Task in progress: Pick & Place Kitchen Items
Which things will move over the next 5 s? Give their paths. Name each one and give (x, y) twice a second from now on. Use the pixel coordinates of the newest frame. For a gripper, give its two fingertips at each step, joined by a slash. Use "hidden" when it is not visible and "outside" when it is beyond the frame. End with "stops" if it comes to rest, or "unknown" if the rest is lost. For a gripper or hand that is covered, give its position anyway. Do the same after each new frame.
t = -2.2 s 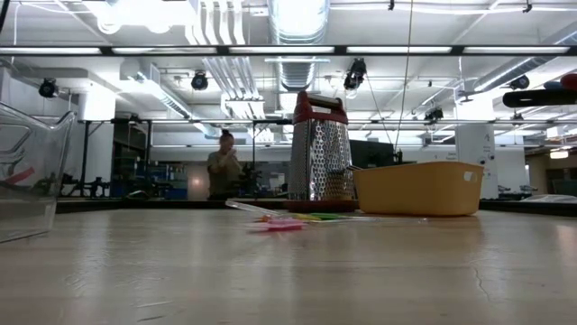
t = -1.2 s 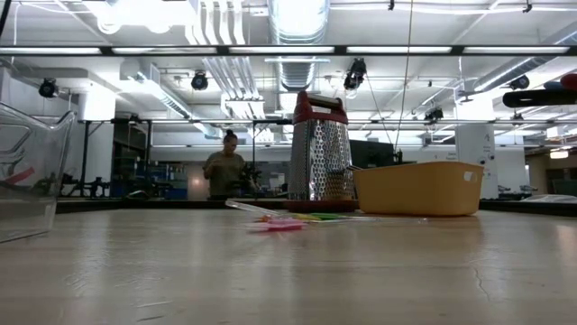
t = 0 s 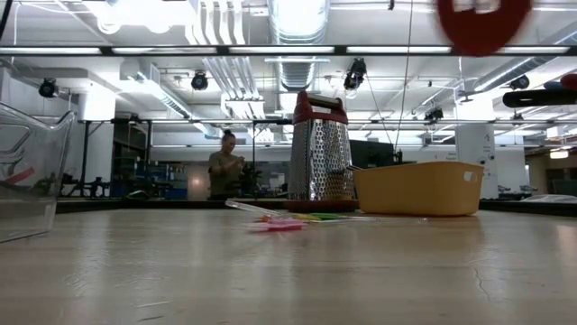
red-handled utensil with hanging loop: (483, 18) hidden hidden hidden (536, 75) stops
robot's left gripper: outside outside outside outside outside outside (271, 29)/(265, 13) (266, 42)/(259, 28) (255, 62)/(246, 54) (256, 99)/(255, 88) (261, 167)/(267, 162)

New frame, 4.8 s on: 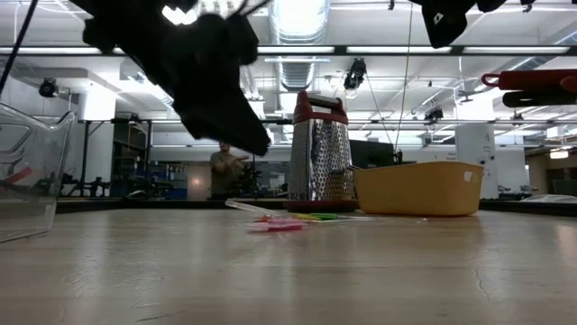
yellow spatula with clear handle: (274, 212) (274, 212) (274, 212) (271, 213) (282, 203) (297, 191) (309, 169) (311, 109) (300, 108) (231, 60) hidden
pink spatula with clear handle: (281, 225) (281, 225) (281, 225) (281, 225) (297, 228) (317, 232) (334, 235) stops
robot's left gripper: (261, 150)/(264, 143) (258, 176)/(264, 171) (252, 193)/(259, 187) (250, 199)/(257, 194) (255, 213)/(262, 208) (258, 211)/(258, 211) (264, 175)/(264, 175) (263, 118)/(263, 118) (252, 125)/(251, 125) (185, 70)/(183, 69) outside
robot's right gripper: outside outside outside outside outside outside outside (393, 24)/(393, 24) (360, 37)/(356, 49) (338, 21)/(335, 33) (352, 56)/(348, 63)

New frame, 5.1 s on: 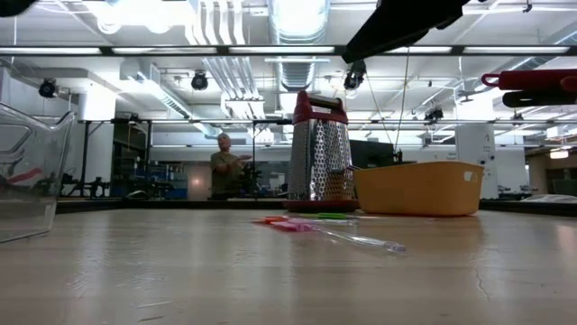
robot's right gripper: (350, 52)/(346, 59) (342, 41)/(340, 48) (344, 47)/(342, 51) (344, 56)/(343, 59) (346, 55)/(345, 58) (354, 63)/(354, 66) (353, 65)/(354, 74) (332, 110)/(339, 119) (324, 159)/(336, 163) (319, 211)/(331, 209) (316, 232)/(328, 227)

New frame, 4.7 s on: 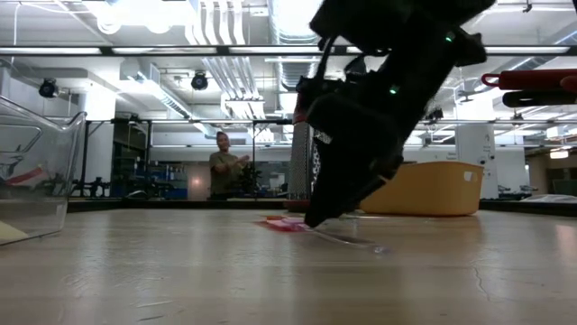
orange spatula with clear handle: (305, 220) (312, 221) (313, 221) (312, 221) (312, 221) (312, 221) (312, 218) (311, 214) (320, 192) (341, 144) (350, 93)
pink spatula with clear handle: (325, 235) (330, 233) (335, 233) (337, 233) stops
robot's right gripper: (314, 230)/(327, 226) (330, 239)/(337, 234) (337, 230)/(337, 230) (342, 189)/(342, 189) (277, 161)/(284, 161) (253, 192)/(272, 188) (253, 226)/(273, 218) (264, 235)/(275, 230) (265, 230)/(267, 230) (283, 157)/(283, 158) (294, 24)/(293, 26)

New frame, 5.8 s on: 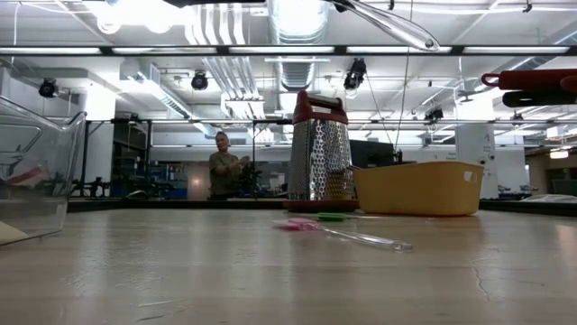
orange spatula with clear handle: (365, 11) (365, 12) (365, 12) (362, 11) hidden (13, 80) (20, 92) hidden hidden hidden hidden
robot's left gripper: outside outside outside outside outside outside outside outside outside (33, 46)/outside outside
robot's right gripper: outside outside outside outside/(286, 12) outside outside/(297, 0) outside outside/(306, 17) (319, 5)/(306, 28) (318, 24)/(308, 43) (308, 36)/(303, 51)

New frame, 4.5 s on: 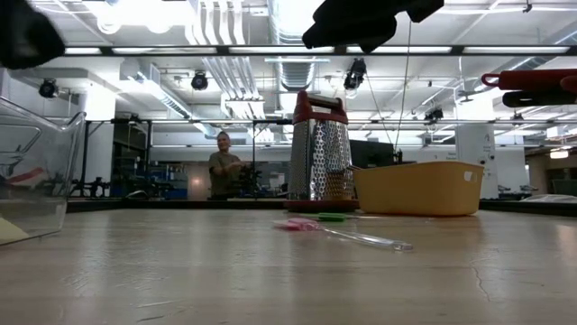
green spatula with clear handle: (368, 217) (368, 217) (368, 217) (368, 217) (366, 216) (366, 216) (373, 194) (354, 120) (331, 60) (322, 38) (317, 34)
robot's left gripper: (33, 46)/outside outside outside outside outside outside outside outside outside outside outside
robot's right gripper: (318, 24)/(308, 43) (308, 36)/(303, 51) (307, 113)/(311, 116) (310, 177)/(319, 174) (320, 219)/(324, 213) (326, 241)/(328, 237) (320, 190)/(320, 191) (303, 79)/(303, 80) (291, 13)/(292, 13) outside outside

